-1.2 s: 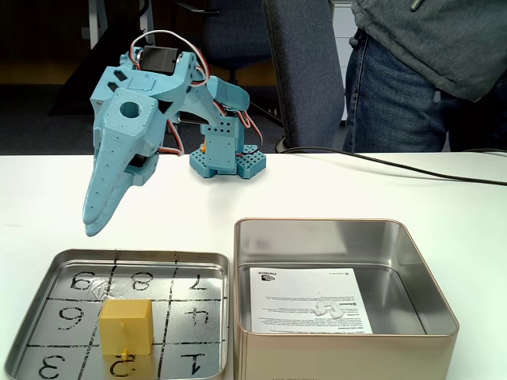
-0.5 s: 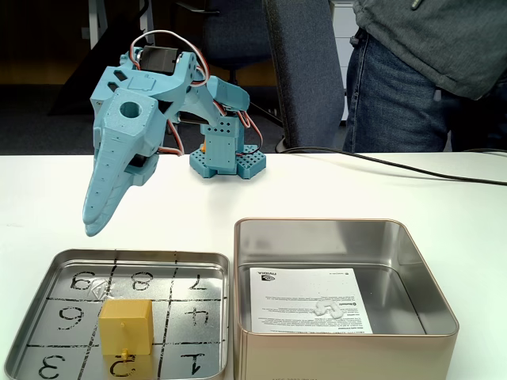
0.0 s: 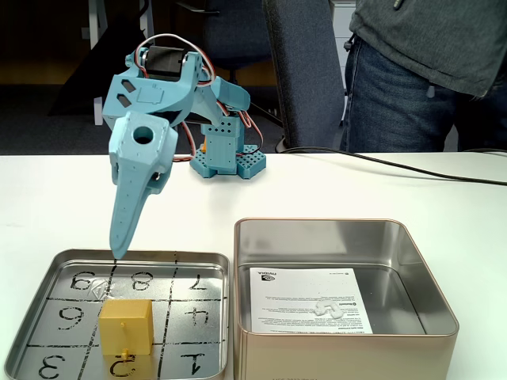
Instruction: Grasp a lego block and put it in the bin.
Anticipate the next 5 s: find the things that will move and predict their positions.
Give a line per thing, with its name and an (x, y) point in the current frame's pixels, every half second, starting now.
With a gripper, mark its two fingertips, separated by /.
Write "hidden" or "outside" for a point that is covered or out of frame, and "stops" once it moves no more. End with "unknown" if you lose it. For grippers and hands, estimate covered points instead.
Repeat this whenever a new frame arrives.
yellow lego block: (126, 327) (126, 327) (126, 327) (125, 329) (124, 331) (129, 294) (199, 234) (315, 231) (330, 301) (317, 320) (322, 321)
light blue robot gripper: (117, 256)/(120, 252) (112, 285)/(120, 270) (109, 312)/(121, 288) (118, 330)/(127, 305) (127, 348)/(133, 322) (132, 308)/(138, 289) (208, 243)/(203, 233) (332, 237)/(311, 229) (344, 313)/(324, 296) (331, 303)/(302, 294) (278, 242)/(251, 243)

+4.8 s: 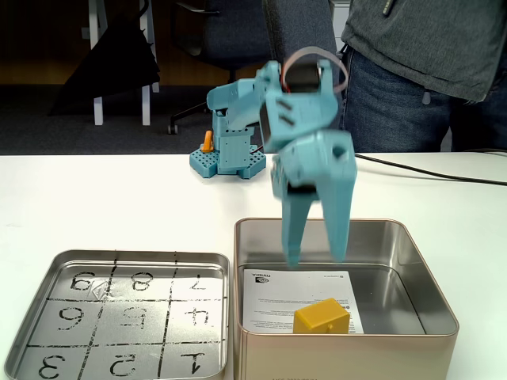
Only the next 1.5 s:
light blue robot gripper: (339, 260)/(292, 264) (187, 215)/(190, 212) (135, 291)/(138, 284) (143, 288)/(145, 282)

